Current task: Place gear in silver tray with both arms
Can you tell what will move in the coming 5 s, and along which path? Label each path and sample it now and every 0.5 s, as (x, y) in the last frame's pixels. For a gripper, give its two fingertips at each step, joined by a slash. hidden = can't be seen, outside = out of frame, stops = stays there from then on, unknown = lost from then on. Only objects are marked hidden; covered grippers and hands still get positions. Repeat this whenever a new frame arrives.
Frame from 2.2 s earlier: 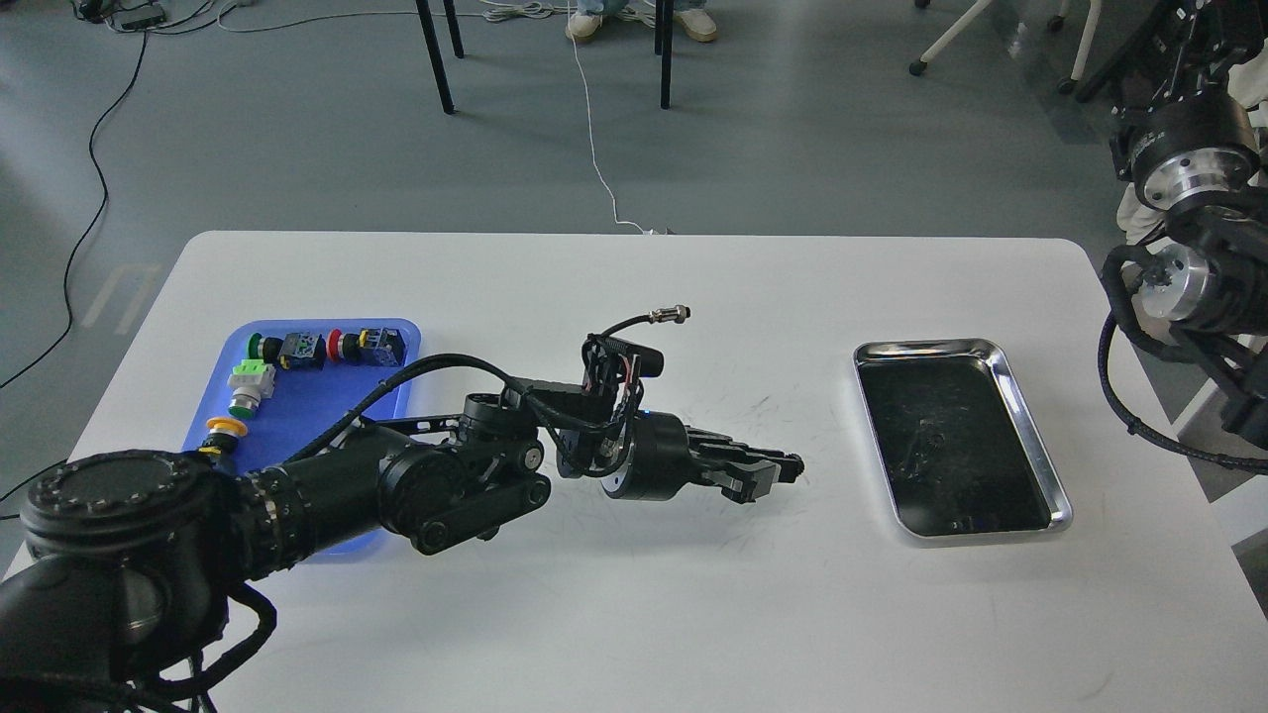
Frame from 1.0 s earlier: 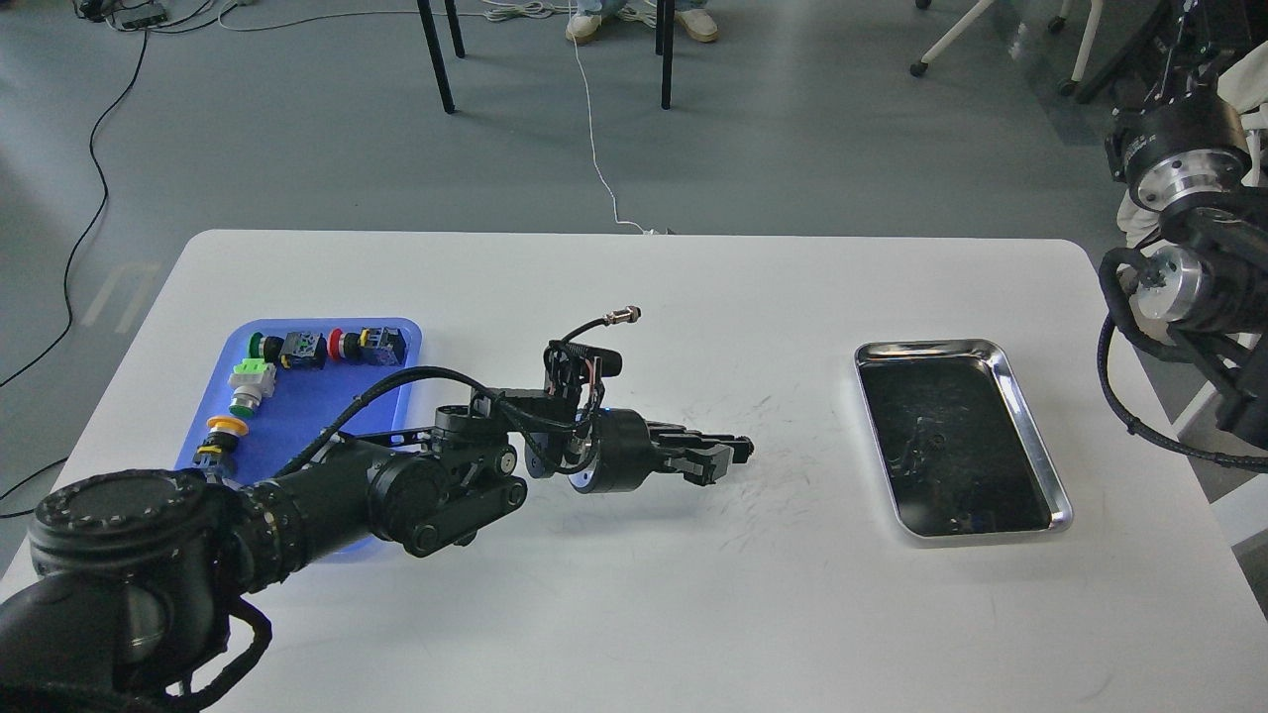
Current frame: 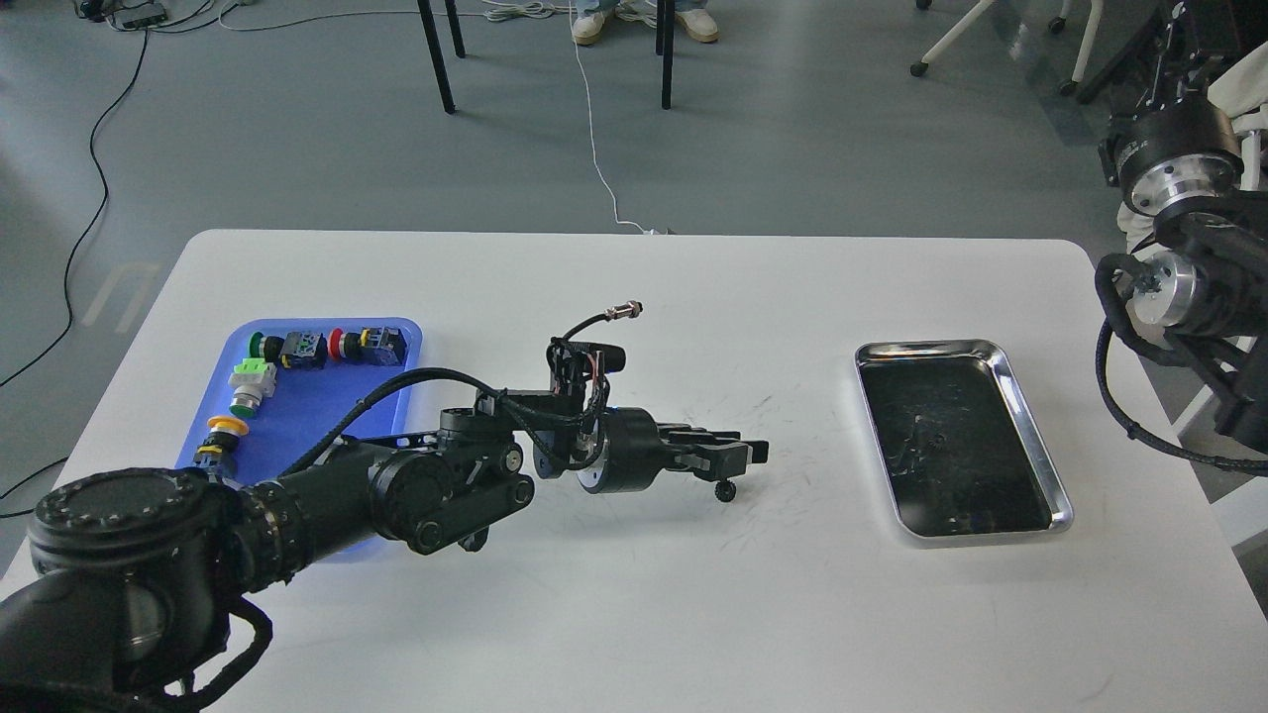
robot's left gripper: (765, 450)/(736, 442) (716, 321)/(677, 329) (578, 179)/(545, 222) (450, 64)/(456, 141) (292, 37)/(332, 119) (263, 81)/(311, 160) (256, 123)/(302, 199) (246, 124)/(292, 200) (234, 123)/(281, 200) stops
robot's right gripper: outside/(1119, 80) outside/(1090, 78) outside/(1057, 65) outside/(1019, 67) (930, 68)/(946, 124) (798, 249)/(848, 232) (739, 366)/(773, 304) (739, 444)/(748, 371) (739, 488)/(738, 415) (716, 522)/(712, 453) (734, 517)/(730, 456)

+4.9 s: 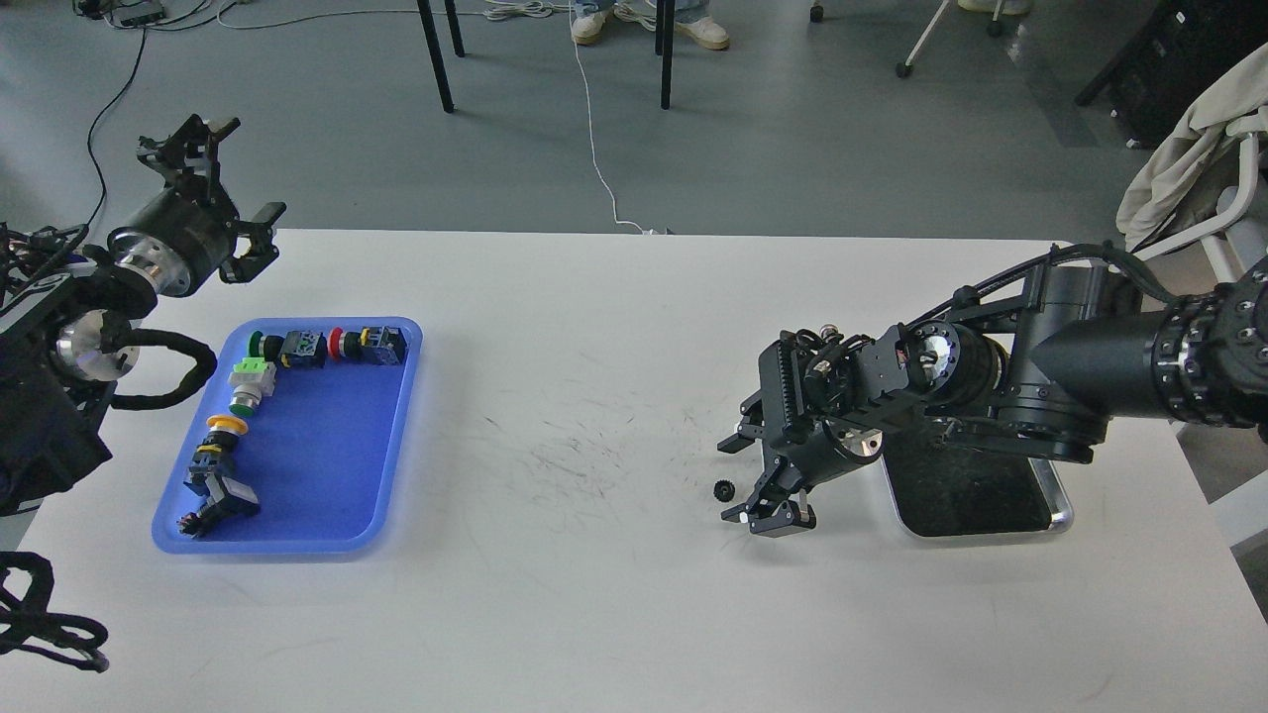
small black gear: (725, 489) (725, 489) (725, 489) (725, 486) (749, 445) (795, 372) (899, 360) (949, 374) (938, 391) (934, 412) (931, 418)
robot's left gripper: (227, 127)/(274, 204) (224, 127)/(271, 203) (224, 127)/(271, 203) (226, 128)/(273, 204) (226, 128)/(273, 205) (227, 138)/(273, 214) (231, 148)/(276, 223) (232, 155)/(276, 229) stops
robot's right gripper: (734, 520)/(730, 458) (733, 520)/(730, 467) (728, 514)/(726, 478) (728, 505)/(727, 488) (732, 482)/(732, 478) (780, 378)/(780, 375) (935, 370)/(936, 367) (947, 384)/(949, 378) (935, 399)/(942, 379) (928, 401)/(941, 365) (879, 338)/(918, 288)

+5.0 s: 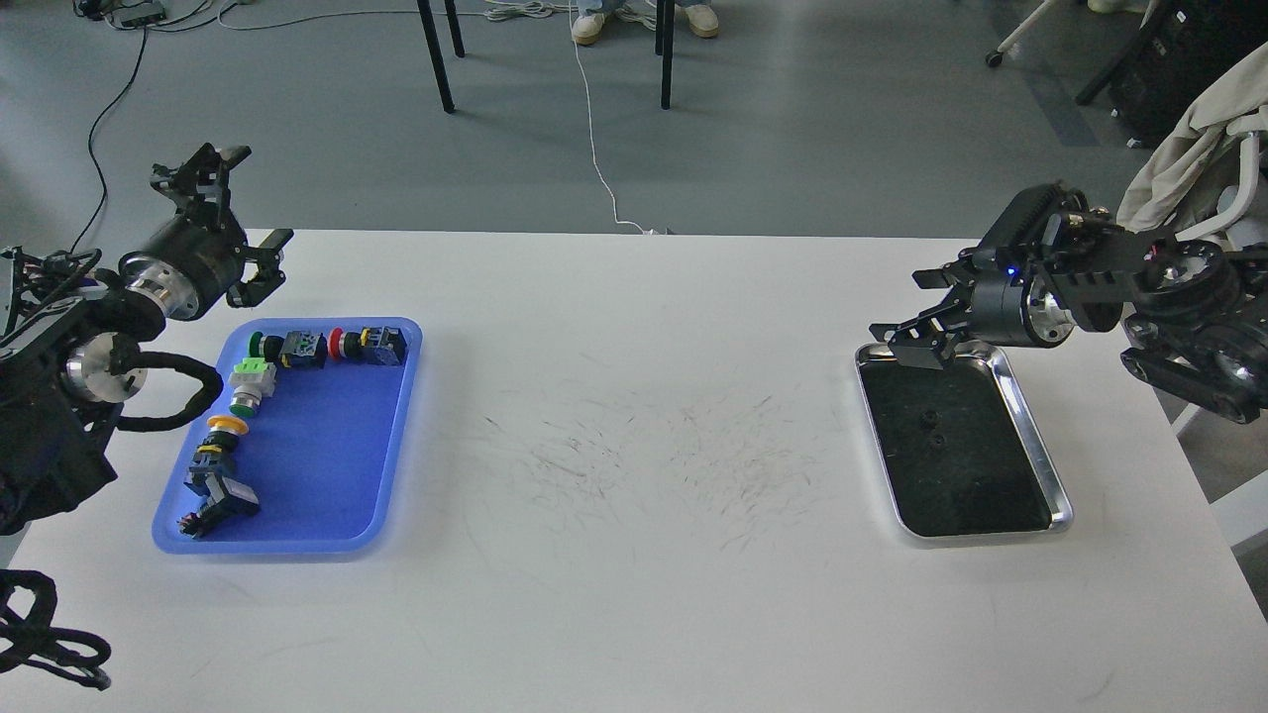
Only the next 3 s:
robot's left gripper: (238, 156)/(282, 230) (224, 154)/(269, 228) (223, 129)/(275, 203) (288, 84)/(344, 162) (302, 86)/(358, 164) (282, 105)/(339, 181) (279, 108)/(336, 183)
robot's right gripper: (878, 336)/(918, 286) (850, 177)/(907, 165) (962, 52)/(984, 109) (958, 24)/(947, 100) (953, 48)/(917, 128) (944, 82)/(893, 159) (945, 74)/(886, 148)

